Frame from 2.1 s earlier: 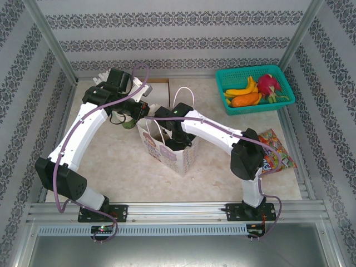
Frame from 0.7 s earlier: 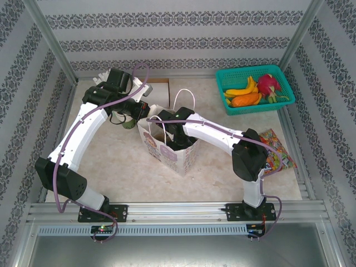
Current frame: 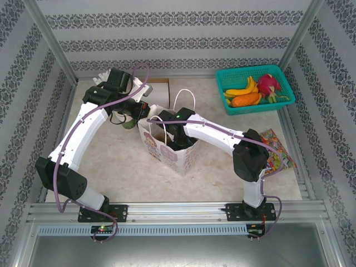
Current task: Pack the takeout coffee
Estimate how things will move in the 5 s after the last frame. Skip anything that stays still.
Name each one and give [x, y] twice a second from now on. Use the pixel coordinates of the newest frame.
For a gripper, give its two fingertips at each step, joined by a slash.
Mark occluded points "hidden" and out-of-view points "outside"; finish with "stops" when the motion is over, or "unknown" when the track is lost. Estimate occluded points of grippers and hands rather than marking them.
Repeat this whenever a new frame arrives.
robot's right gripper: [175, 158]/[190, 150] [176, 158]/[190, 150] [176, 159]/[191, 150] [176, 159]/[190, 151] [175, 159]/[190, 150] [172, 158]/[190, 148] [170, 153]/[188, 143] [169, 143]/[187, 133] [167, 138]/[186, 127] [170, 130]/[191, 120] [188, 134]/[209, 130]

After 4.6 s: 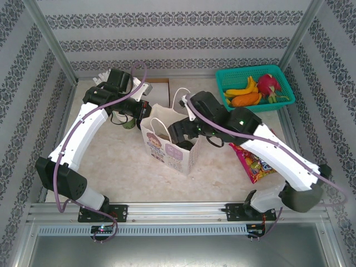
white printed paper bag: [170, 138] [170, 137] [170, 136] [169, 135] [172, 131] stops
coffee cup with black lid: [184, 149] [184, 148] [184, 148] [183, 146] [184, 137] hidden hidden hidden [184, 134] stops
robot's left gripper: [151, 112]/[151, 113] [150, 112]/[151, 112] [150, 111]/[150, 112] [149, 111]/[151, 111] [132, 102]/[150, 105] [104, 100]/[126, 94] [92, 99]/[110, 89] [97, 86]/[103, 81] [104, 86]/[109, 84] [102, 88]/[107, 87] [102, 89]/[107, 87]
robot's right gripper: [173, 129]/[195, 120] [192, 133]/[212, 132] [192, 135]/[203, 137] [198, 129]/[198, 129] [200, 115]/[201, 115] [199, 107]/[200, 107] [195, 105]/[208, 104] [214, 98]/[235, 101] [218, 97]/[240, 101] [218, 98]/[240, 102] [221, 98]/[243, 103]

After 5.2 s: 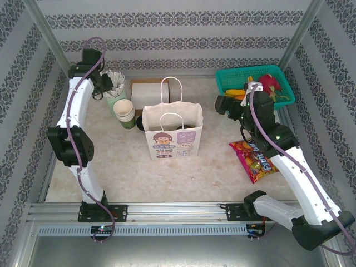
white printed paper bag: [172, 129] [172, 129] [172, 129] [172, 129] [172, 129] [172, 129] [172, 129] [172, 129] [172, 129] [171, 129] [161, 129]
coffee cup with black lid: [184, 134] [184, 134] [184, 134] [184, 134] [184, 134] [184, 134] [184, 134] [184, 134] [184, 134] [182, 134] [173, 134]
white wrapped straw: [112, 92] [110, 90] [108, 89] [116, 82] [123, 88] [132, 101] [140, 115] hidden hidden hidden hidden
robot's left gripper: [102, 90]/[107, 88] [105, 89]/[105, 89] [101, 78]/[101, 77] [102, 74]/[102, 74] [108, 80]/[108, 80] [114, 94]/[114, 94] [127, 105]/[127, 105] [142, 107]/[142, 107] [165, 108]/[173, 109] [130, 105]/[150, 109] [144, 114]/[149, 115]
robot's right gripper: [222, 98]/[244, 103] [224, 99]/[246, 104] [219, 100]/[241, 104] [211, 93]/[232, 97] [205, 94]/[226, 97] [203, 95]/[224, 98] [202, 96]/[223, 98] [202, 96]/[223, 99] [202, 100]/[223, 103] [185, 113]/[203, 112] [180, 114]/[197, 112]

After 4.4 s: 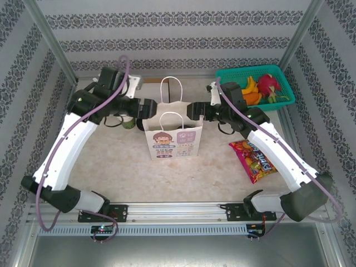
white printed paper bag: [172, 129] [163, 129] [154, 129] [146, 129] [142, 129] [137, 129] [138, 129] [147, 128] [152, 127] [155, 126] [162, 126]
coffee cup with black lid: [184, 134] [175, 134] [166, 133] [158, 133] [154, 133] [151, 133] [152, 133] [160, 133] [166, 132] [168, 132] [175, 132]
cardboard napkin box: [150, 97] [150, 97] [150, 97] [150, 97] [150, 97] [150, 97] [165, 97] [186, 102] [194, 106] stops
white paper napkin: [150, 96] [150, 96] [150, 96] [150, 96] [150, 96] [150, 96] [165, 97] [185, 101] [194, 105] stops
robot's left gripper: [135, 105]/[155, 109] [142, 114]/[150, 115] [141, 115]/[141, 115] [115, 120]/[116, 120] [102, 121]/[105, 120] [108, 124]/[119, 121] [114, 122]/[125, 119] [125, 121]/[134, 119] [130, 122]/[141, 119] [131, 117]/[144, 113] [140, 118]/[153, 113]
robot's right gripper: [189, 110]/[207, 109] [180, 116]/[197, 113] [197, 94]/[216, 96] [183, 90]/[202, 94] [163, 100]/[176, 102] [169, 104]/[171, 104] [186, 103]/[186, 103] [210, 109]/[210, 109] [217, 114]/[219, 114] [194, 103]/[212, 104] [193, 108]/[209, 109]

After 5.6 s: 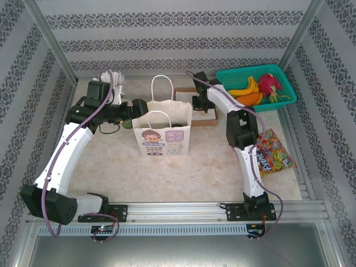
white paper napkin: [195, 106] [198, 101] [201, 96] [207, 87] [219, 73] [207, 68] [195, 71] [192, 75] [188, 83] [178, 99] [176, 102]
robot's left gripper: [131, 115]/[148, 110] [129, 115]/[146, 109] [128, 114]/[145, 109] [125, 109]/[143, 108] [131, 104]/[147, 109] [153, 84]/[166, 97] [170, 71]/[180, 82] [177, 72]/[177, 73] [171, 84]/[171, 84] [163, 94]/[163, 95] [161, 97]/[161, 97]
robot's right gripper: [200, 110]/[201, 110] [201, 104]/[202, 104] [207, 97]/[207, 97] [212, 92]/[212, 92] [222, 84]/[222, 84] [219, 75]/[220, 75] [206, 80]/[206, 80] [201, 84]/[202, 84] [202, 92]/[219, 79] [194, 108]/[205, 90] [189, 108]/[192, 98]

